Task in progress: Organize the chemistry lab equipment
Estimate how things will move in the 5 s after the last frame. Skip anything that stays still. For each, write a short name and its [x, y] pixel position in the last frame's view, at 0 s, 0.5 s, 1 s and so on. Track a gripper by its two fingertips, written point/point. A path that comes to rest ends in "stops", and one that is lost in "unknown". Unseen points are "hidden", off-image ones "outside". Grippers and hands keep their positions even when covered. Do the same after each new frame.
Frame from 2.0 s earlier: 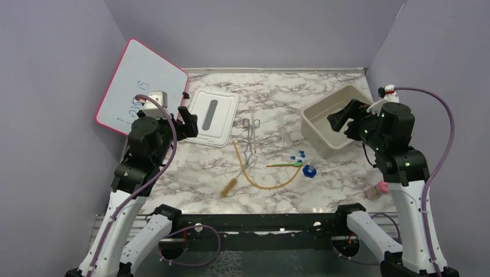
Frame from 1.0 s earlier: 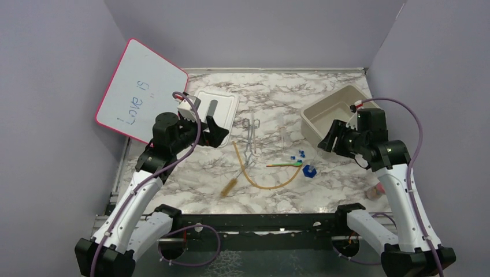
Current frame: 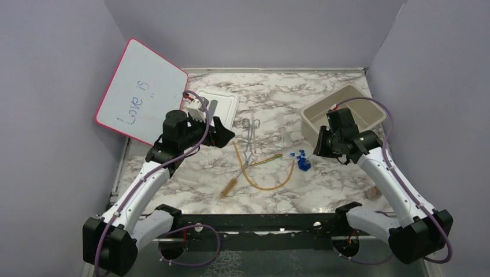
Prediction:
graduated cylinder with blue base: [310, 159] [300, 153] [279, 155] [272, 157] [272, 157] [277, 137] [277, 133] [277, 128] [297, 116] [335, 108] [336, 118]
robot's left gripper: [218, 128]/[234, 133] [231, 132]/[246, 138] [256, 145]/[265, 158] [268, 155]/[271, 165] [271, 158]/[272, 162] [274, 140]/[276, 143] [276, 140]/[279, 141] [273, 140]/[277, 142] [244, 114]/[261, 122] [239, 120]/[257, 129] [239, 124]/[257, 133]
robot's right gripper: [316, 152]/[321, 153] [307, 147]/[312, 147] [288, 147]/[290, 146] [285, 149]/[288, 148] [284, 148]/[286, 147] [277, 138]/[287, 141] [275, 125]/[281, 128] [272, 129]/[274, 130] [293, 95]/[296, 97] [336, 101]/[339, 104] [324, 119]/[326, 122]

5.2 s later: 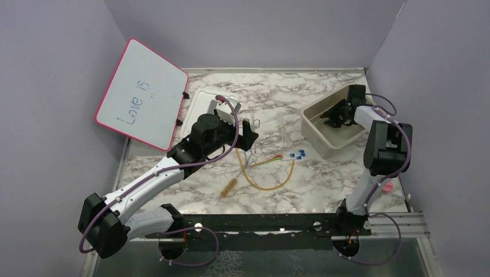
clear glass test tube: [283, 132] [283, 132] [283, 132] [283, 132] [283, 132] [281, 132] [276, 130] [279, 112] hidden hidden hidden
robot's left gripper: [240, 125]/[258, 134] [239, 126]/[257, 135] [236, 127]/[255, 136] [223, 124]/[245, 130] [220, 126]/[243, 132] stops
robot's right gripper: [321, 117]/[325, 122] [319, 110]/[326, 120] [331, 95]/[341, 105] [279, 105]/[293, 105] [272, 127]/[286, 125] [273, 130]/[285, 128] [269, 130]/[278, 128] [272, 119]/[276, 119] [329, 85]/[333, 87] [344, 111]/[348, 114] [341, 121]/[346, 125]

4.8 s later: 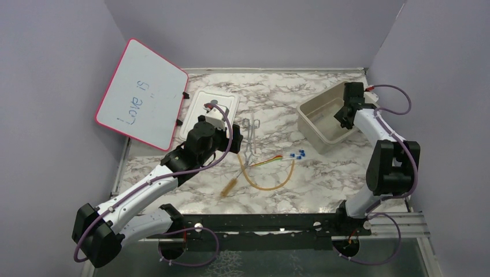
thin glass rod: [253, 132] [253, 132] [253, 132] [253, 132] [253, 132] [253, 132] [254, 130] [258, 121] [262, 113] [290, 108] [319, 113]
robot's left gripper: [220, 129]/[242, 136] [221, 129]/[242, 136] [222, 131]/[244, 138] [215, 126]/[238, 132] [208, 123]/[231, 128] [206, 122]/[230, 128] [207, 122]/[230, 129] [207, 123]/[231, 129] [207, 123]/[231, 129] [209, 123]/[233, 130] [211, 125]/[234, 132]
robot's right gripper: [341, 120]/[346, 124] [340, 118]/[349, 126] [334, 102]/[349, 111] [287, 103]/[298, 104] [252, 139]/[258, 139] [252, 134]/[256, 134] [252, 134]/[255, 134] [253, 134]/[254, 134] [263, 112]/[263, 112] [318, 90]/[318, 90] [339, 110]/[340, 110]

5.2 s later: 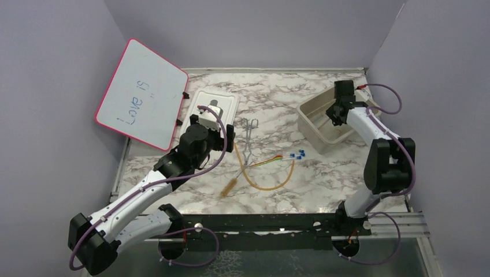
robot's left gripper: [212, 126]/[234, 133] [213, 127]/[236, 134] [217, 131]/[239, 138] [202, 127]/[226, 129] [193, 125]/[218, 125] [193, 125]/[217, 125] [193, 126]/[217, 126] [193, 126]/[217, 126] [195, 127]/[219, 127] [217, 133]/[238, 133] [240, 143]/[256, 139]
robot's right gripper: [332, 116]/[333, 117] [324, 117]/[330, 123] [325, 95]/[333, 101] [273, 114]/[283, 115] [245, 149]/[255, 147] [244, 159]/[248, 157] [245, 162]/[251, 160] [249, 162]/[251, 161] [249, 161]/[251, 161] [259, 155]/[260, 155] [260, 154]/[262, 154]

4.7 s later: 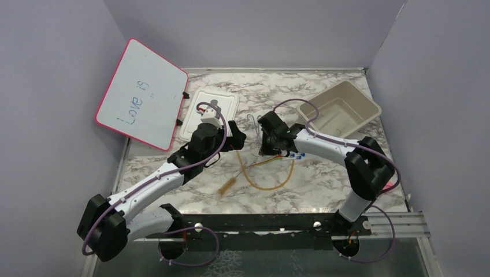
metal crucible tongs: [258, 135] [255, 137] [254, 138] [255, 137] [259, 134] [263, 119] [261, 118] [262, 118] [290, 116] [319, 115] [332, 116]
robot's left gripper: [225, 136]/[245, 135] [246, 147]/[261, 144] [256, 151]/[263, 148] [257, 149]/[263, 147] [261, 148]/[261, 148] [262, 136]/[262, 136] [261, 135]/[261, 135] [255, 135]/[260, 136] [234, 117]/[249, 122] [217, 115]/[236, 122] [215, 121]/[234, 128]
robot's right gripper: [261, 153]/[262, 153] [259, 155]/[260, 155] [261, 157]/[262, 158] [257, 157]/[259, 158] [257, 155]/[261, 156] [264, 128]/[275, 133] [257, 114]/[266, 118] [260, 114]/[262, 115] [307, 94]/[310, 96] [341, 101]/[343, 103] [329, 114]/[331, 116]

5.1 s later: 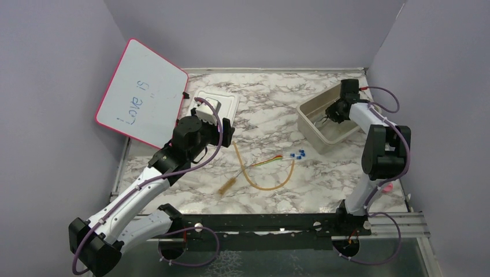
thin glass rod: [325, 119] [325, 119] [325, 119] [319, 111] hidden [319, 110] stops
beige plastic bin: [338, 116] [338, 116] [338, 116] [330, 109] stops
robot's left gripper: [215, 121]/[234, 128] [216, 122]/[234, 128] [215, 121]/[234, 128] [215, 121]/[233, 128] [216, 122]/[234, 129] [210, 125]/[229, 128] [181, 109]/[204, 107] [174, 109]/[197, 107] stops
robot's right gripper: [328, 114]/[329, 117] [324, 113]/[328, 119] [321, 104]/[329, 114] [312, 94]/[321, 102] [297, 88]/[310, 92] [265, 139]/[275, 137] [231, 159]/[235, 155] [227, 162]/[231, 157] [228, 163]/[232, 158] [230, 166]/[235, 159] [233, 164]/[234, 162]

